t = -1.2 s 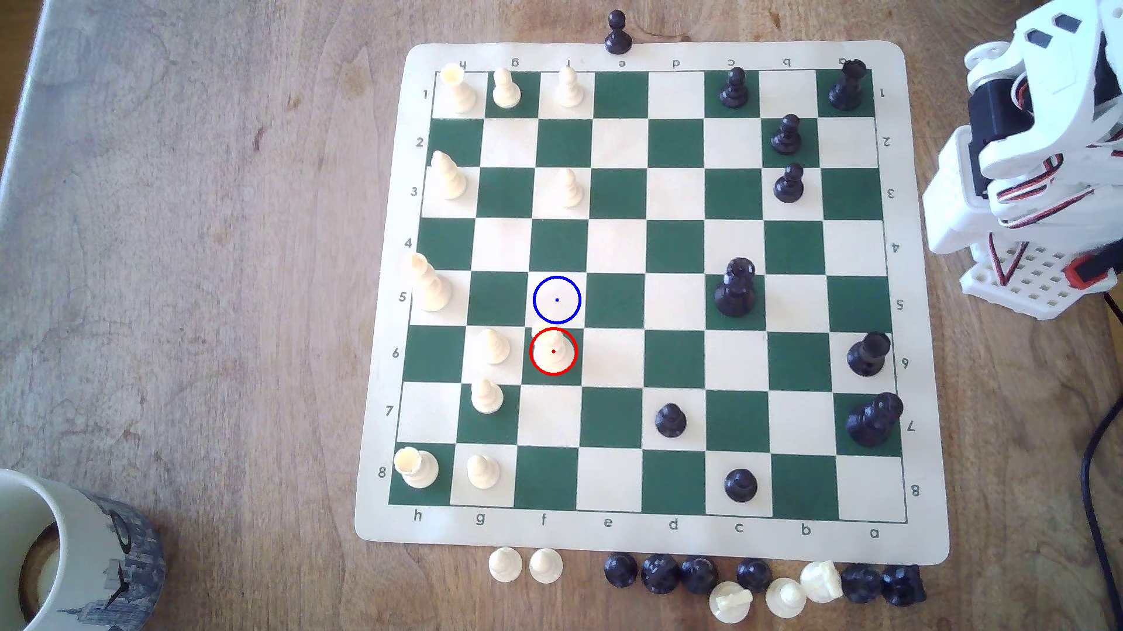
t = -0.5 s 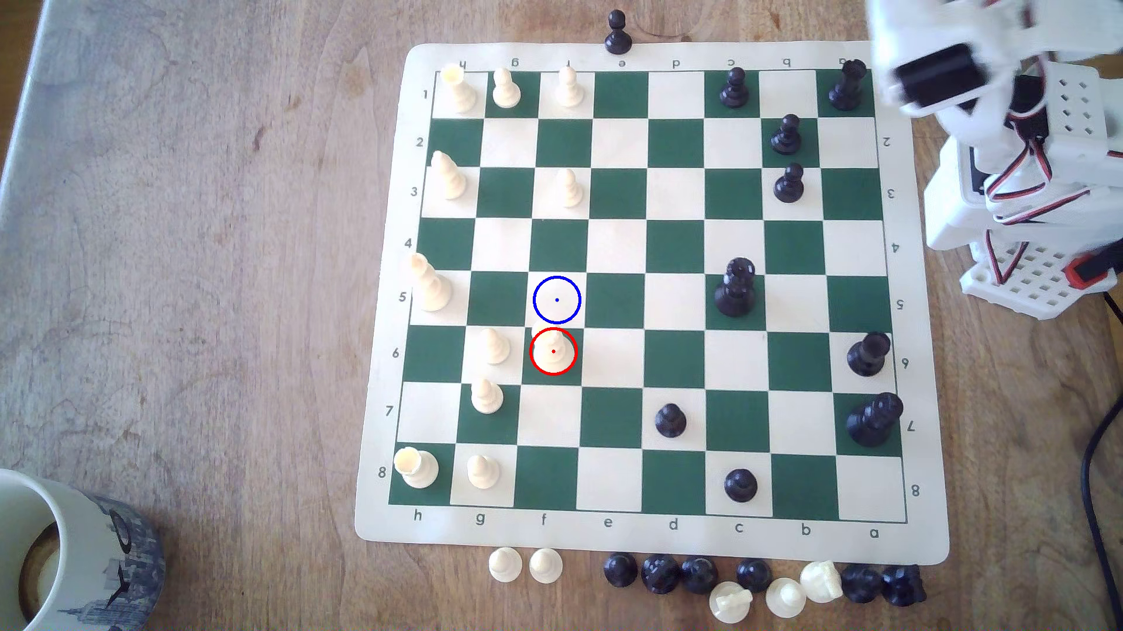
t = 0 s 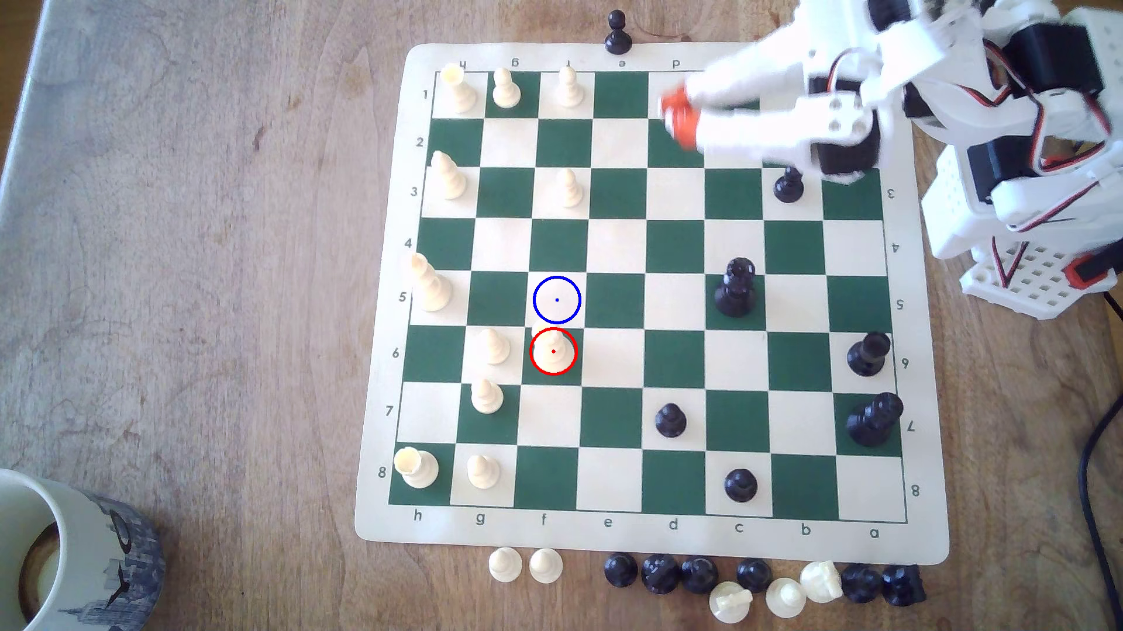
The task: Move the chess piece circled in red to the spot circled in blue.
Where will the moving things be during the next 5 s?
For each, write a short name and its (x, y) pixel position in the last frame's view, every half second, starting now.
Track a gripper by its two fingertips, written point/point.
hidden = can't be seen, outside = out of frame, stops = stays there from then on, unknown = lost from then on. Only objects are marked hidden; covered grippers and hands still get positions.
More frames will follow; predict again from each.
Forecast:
white pawn: (553, 351) (553, 351) (553, 351) (553, 351) (553, 351) (553, 351) (552, 352) (553, 331) (556, 300) stops
gripper: (668, 139)/(668, 139) (611, 257)/(610, 255) (565, 321)/(562, 290) (557, 329)/(555, 297) (545, 340)/(544, 309) (540, 351)/(539, 325) (536, 351)/(535, 340) (520, 326)/(520, 313) (530, 284)/(530, 272) (538, 291)/(538, 279) (543, 294)/(542, 283)

